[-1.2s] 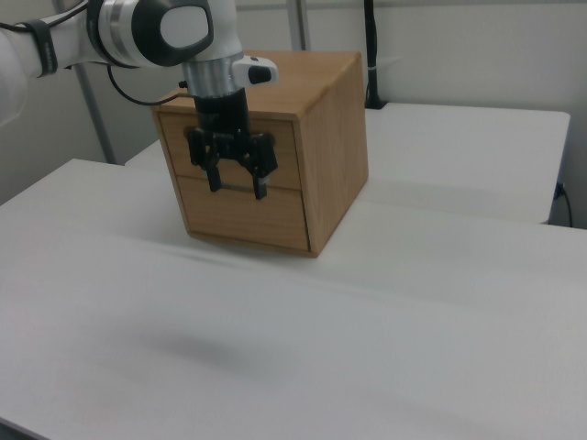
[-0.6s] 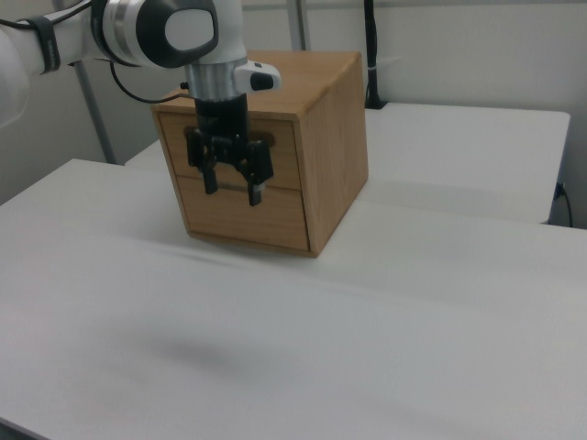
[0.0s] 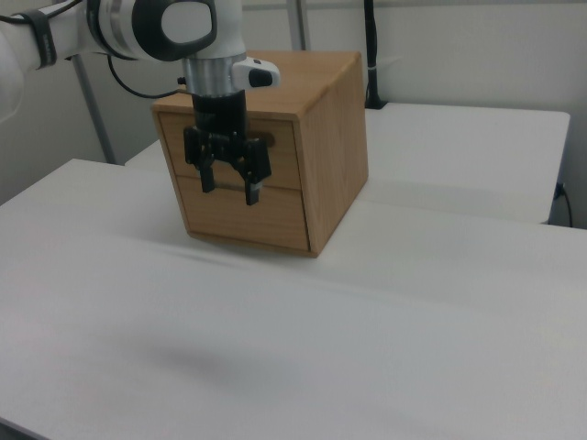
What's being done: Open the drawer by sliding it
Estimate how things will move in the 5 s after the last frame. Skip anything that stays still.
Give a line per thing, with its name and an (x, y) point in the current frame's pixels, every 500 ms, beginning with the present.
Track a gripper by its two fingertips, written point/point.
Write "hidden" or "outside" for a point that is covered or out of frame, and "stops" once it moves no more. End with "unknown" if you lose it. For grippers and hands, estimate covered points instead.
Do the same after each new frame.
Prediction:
wooden drawer with black handle: (232, 151) (232, 151) (232, 151) (232, 151) (232, 151) (232, 151) (232, 151) (231, 152) (229, 155) (227, 157) (218, 167)
gripper: (252, 203)/(212, 192) (242, 209)/(202, 197) (240, 209)/(200, 198) (240, 210)/(200, 198) (234, 197)/(199, 186) (238, 183)/(230, 156) (230, 163)/(237, 141) (225, 149)/(230, 128) (223, 159)/(227, 143) (223, 158)/(225, 152) (208, 172)/(209, 167)

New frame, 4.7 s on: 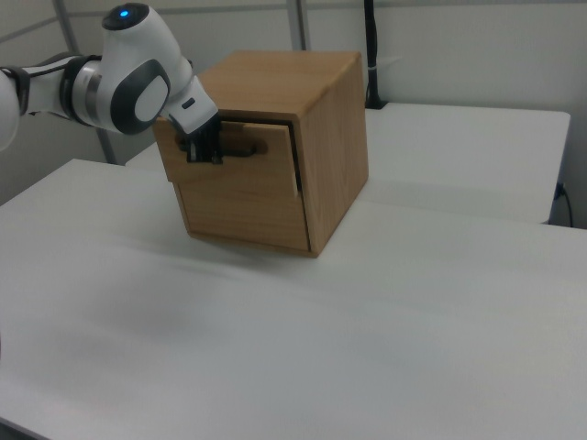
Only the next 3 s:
wooden drawer with black handle: (227, 158) (210, 174) (197, 188) (193, 191) (190, 195) stops
gripper: (219, 163)/(220, 158) (196, 184)/(197, 179) (162, 212)/(163, 206) (145, 224)/(147, 205) (130, 228)/(120, 191) (165, 191)/(126, 177) (208, 194)/(167, 189)

